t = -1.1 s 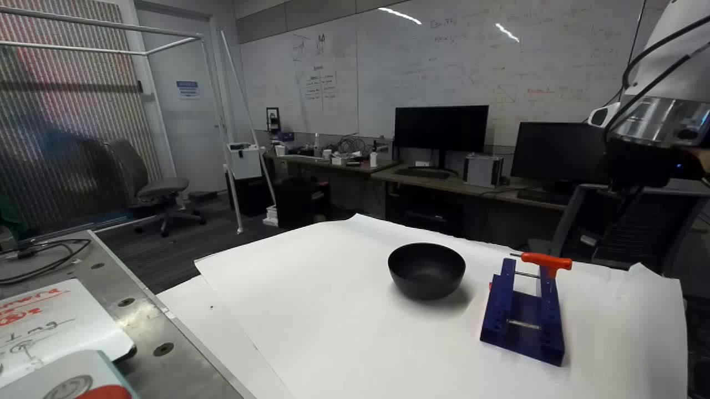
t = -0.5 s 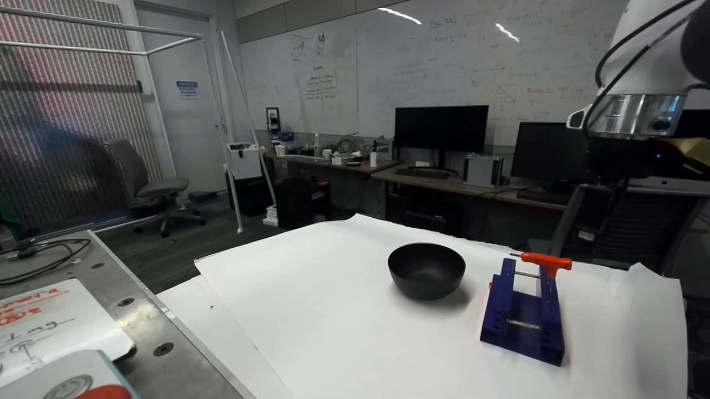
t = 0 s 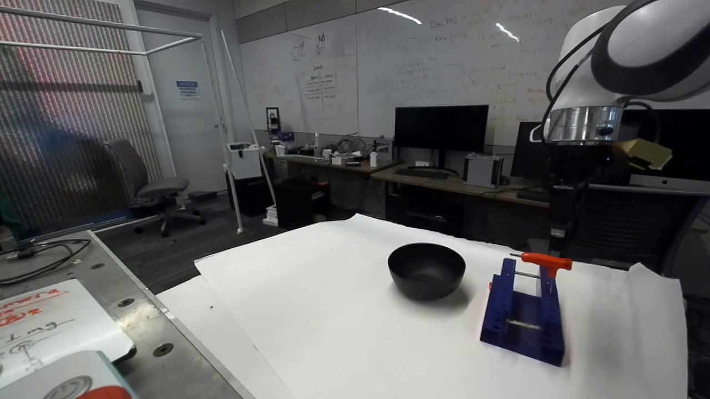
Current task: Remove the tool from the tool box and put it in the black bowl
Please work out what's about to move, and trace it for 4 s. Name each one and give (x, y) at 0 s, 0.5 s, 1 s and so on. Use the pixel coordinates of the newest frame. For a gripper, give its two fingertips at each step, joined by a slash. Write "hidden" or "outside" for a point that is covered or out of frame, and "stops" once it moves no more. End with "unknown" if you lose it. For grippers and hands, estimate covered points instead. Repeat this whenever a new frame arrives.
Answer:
orange T-handle hex key: (545, 277) (545, 277) (548, 273) (542, 231) (515, 200) (461, 207) (437, 240) (440, 255) (450, 260)
gripper: (568, 241)/(558, 252) (555, 254)/(546, 265) (553, 264)/(550, 268) (551, 236)/(549, 238) (528, 175)/(523, 174) (467, 196)/(461, 192) (445, 230)/(439, 226) (450, 236)/(428, 223) (468, 230)/(439, 217)

